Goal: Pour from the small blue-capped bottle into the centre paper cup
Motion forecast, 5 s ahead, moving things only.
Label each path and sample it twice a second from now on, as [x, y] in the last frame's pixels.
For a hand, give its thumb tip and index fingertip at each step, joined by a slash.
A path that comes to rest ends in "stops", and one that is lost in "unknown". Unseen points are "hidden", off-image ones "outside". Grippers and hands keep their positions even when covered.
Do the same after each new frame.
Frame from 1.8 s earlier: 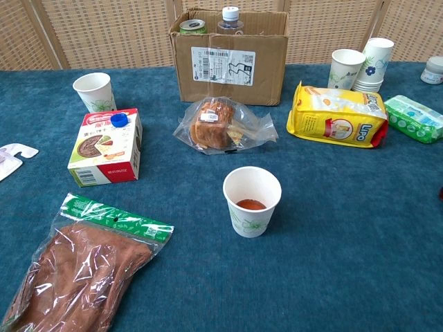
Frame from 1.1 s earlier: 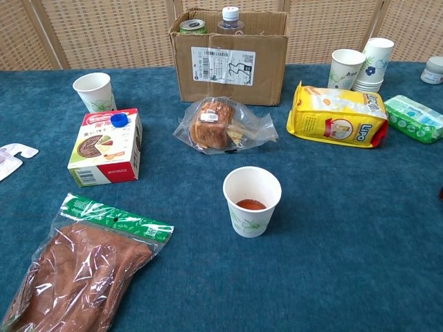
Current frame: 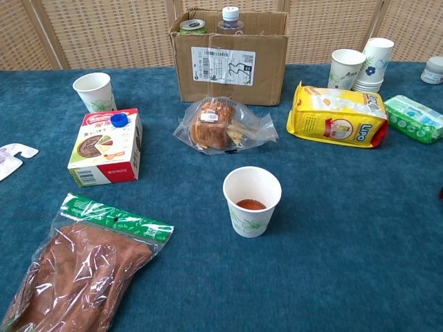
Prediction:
small plastic cola bottle: [442, 193] [442, 193] [442, 193] [442, 193] [442, 193] [442, 193] hidden hidden [440, 158] [437, 160] [432, 158]

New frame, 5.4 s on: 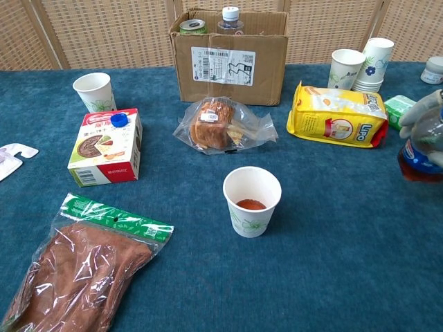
small plastic cola bottle: [426, 147] [417, 143] [407, 146] [390, 149] [378, 150] [369, 150] [368, 149] [359, 147] [349, 146] [339, 147] [330, 148]
silver five-fingered robot hand: [430, 156]/[401, 123] [409, 160]/[383, 129] [396, 166]/[370, 133] [377, 170]/[352, 138] [365, 174]/[340, 141] [356, 174]/[331, 141] [354, 173]/[329, 139] [345, 170]/[323, 138] [335, 168]/[314, 136] [328, 168]/[306, 137] [323, 169]/[300, 138]

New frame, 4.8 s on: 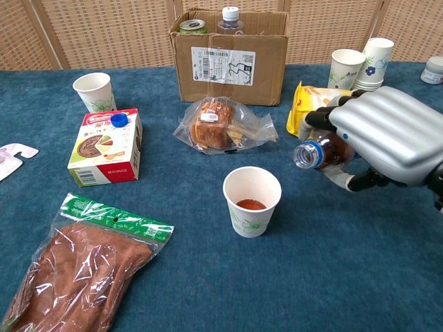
small plastic cola bottle: [332, 148] [327, 149] [318, 150] [316, 147] [316, 150] [315, 151] [313, 151] [311, 150] [311, 150] [311, 149] [307, 152]
silver five-fingered robot hand: [324, 169]/[302, 138] [320, 169]/[298, 138] [311, 169]/[288, 139] [312, 166]/[288, 135] [313, 169]/[287, 137] [314, 169]/[287, 136] [312, 170]/[285, 136] [311, 170]/[283, 136] [311, 168]/[283, 135] [312, 169]/[284, 135] [307, 170]/[279, 137]

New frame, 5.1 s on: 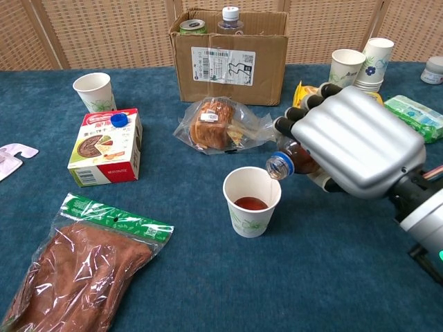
small plastic cola bottle: [306, 152] [302, 151] [323, 132] [354, 118] [397, 95] [424, 95] [437, 120] hidden hidden hidden hidden
silver five-fingered robot hand: [305, 171]/[278, 138] [298, 172]/[273, 138] [312, 154]/[291, 122] [343, 142]/[320, 107] [379, 116]/[366, 83] [410, 101]/[399, 75] outside outside outside outside outside

